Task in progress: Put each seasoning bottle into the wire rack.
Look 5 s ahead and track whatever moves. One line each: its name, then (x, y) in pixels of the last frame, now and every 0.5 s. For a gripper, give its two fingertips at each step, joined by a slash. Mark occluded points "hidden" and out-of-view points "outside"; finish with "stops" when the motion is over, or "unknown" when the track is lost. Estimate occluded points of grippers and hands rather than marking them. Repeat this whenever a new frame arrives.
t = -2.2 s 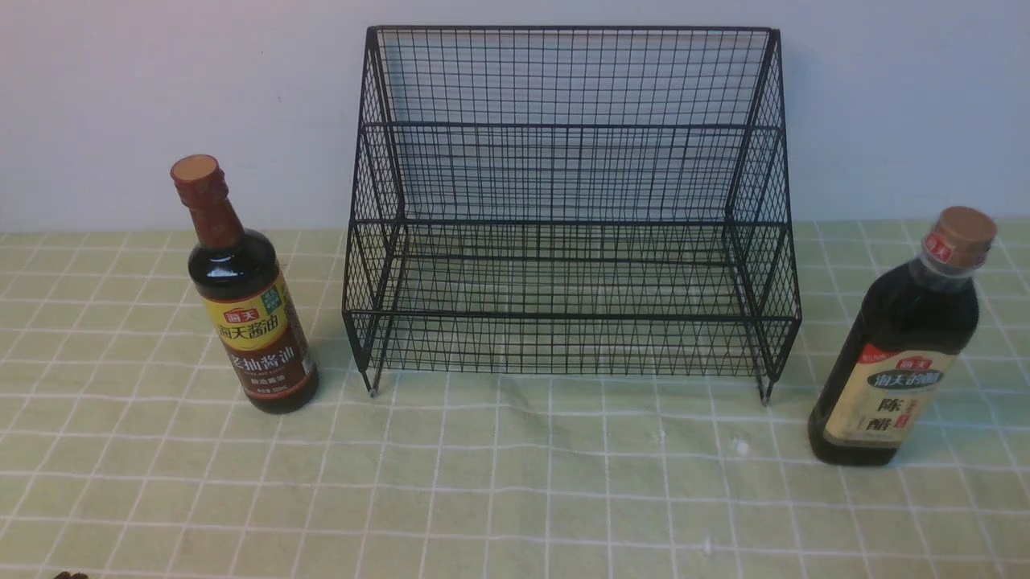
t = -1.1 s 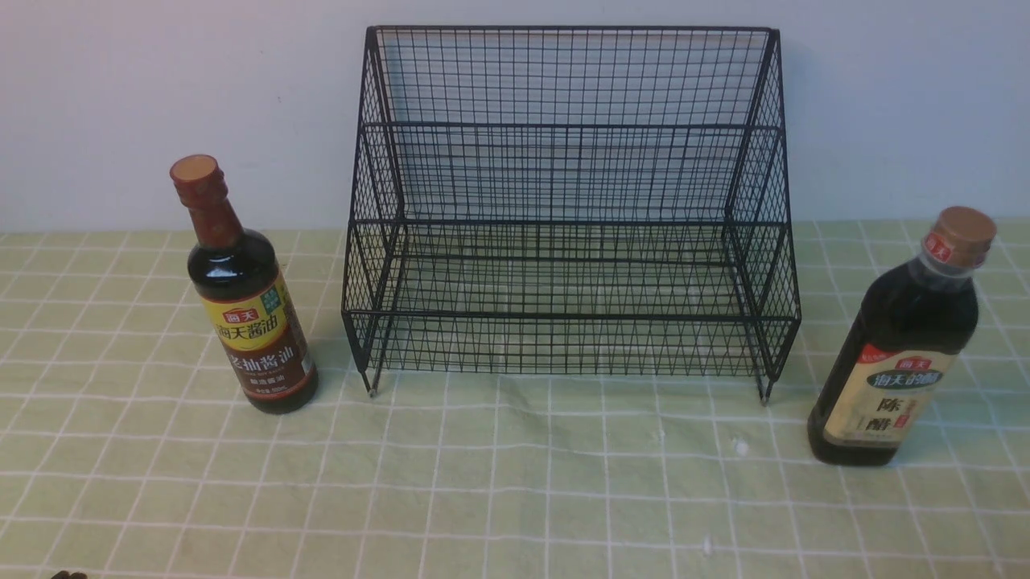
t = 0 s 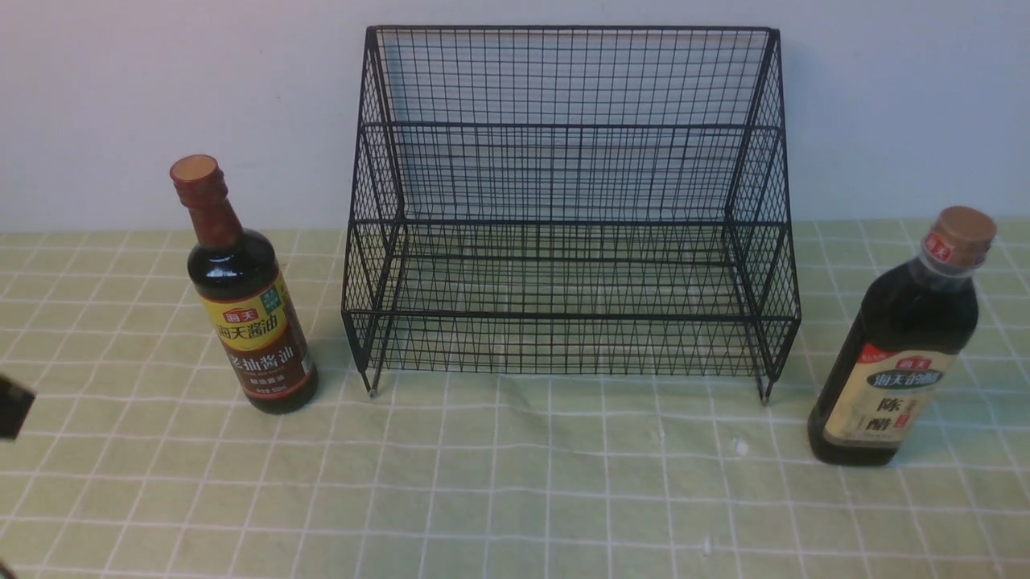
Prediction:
soy sauce bottle with yellow label: (248, 298) (248, 298) (248, 298) (247, 298) (255, 155) (299, 28) (444, 100) (464, 150) (458, 174) (455, 192) (467, 190)
robot's left gripper: outside (119, 59)/(198, 62) (184, 112)/(252, 108) (223, 175)/(273, 171) (179, 36)/(220, 40) outside outside (510, 7)/(541, 18) (482, 44)/(517, 48) outside outside

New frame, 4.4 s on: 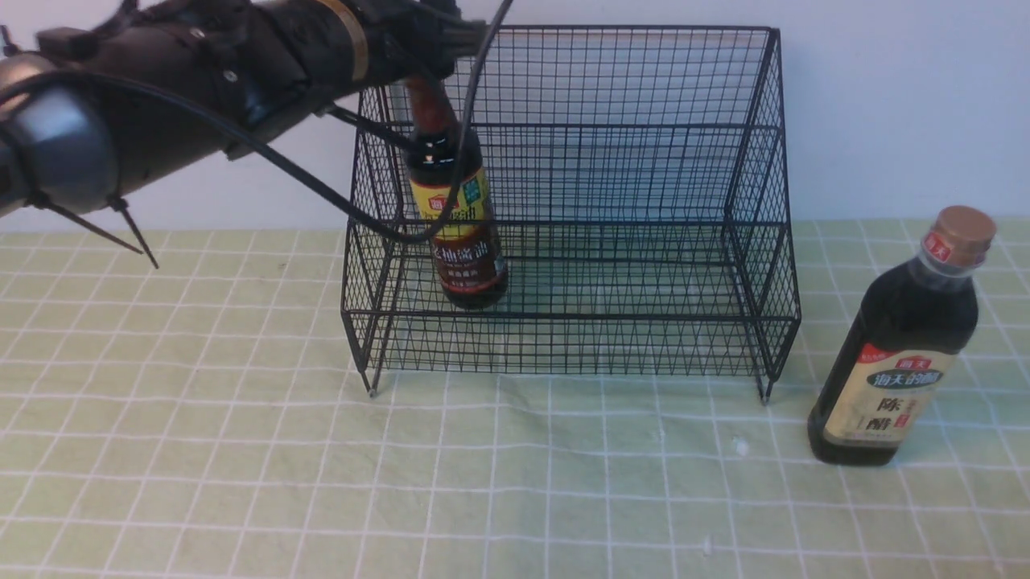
soy sauce bottle with yellow label: (452, 193) (465, 190) (478, 187) (488, 185) stops
robot's left gripper: (412, 5)/(471, 2) outside (304, 234)/(305, 234) (100, 81)/(102, 81) outside outside (33, 571)/(35, 571) outside stops

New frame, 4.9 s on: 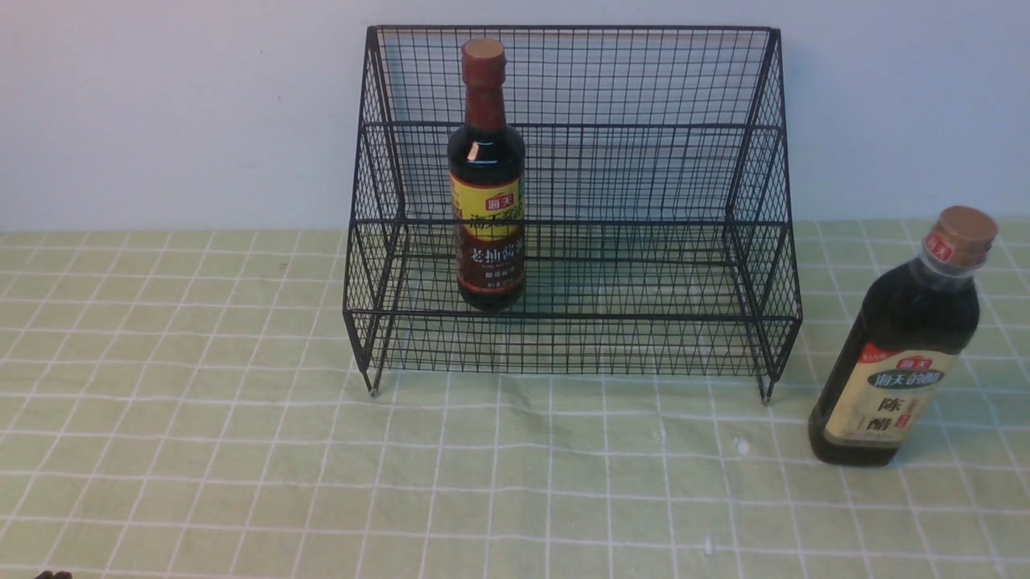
vinegar bottle with beige label: (898, 346) (898, 346) (898, 346) (914, 345) (956, 345) (1007, 203) (837, 130) (745, 66) (715, 166) (704, 179) (700, 185)
robot's right gripper: outside outside (941, 205)/(1025, 208) (907, 266)/(977, 268) (945, 280)/(991, 275) outside outside outside (706, 73)/(745, 70) (690, 87)/(740, 86) outside

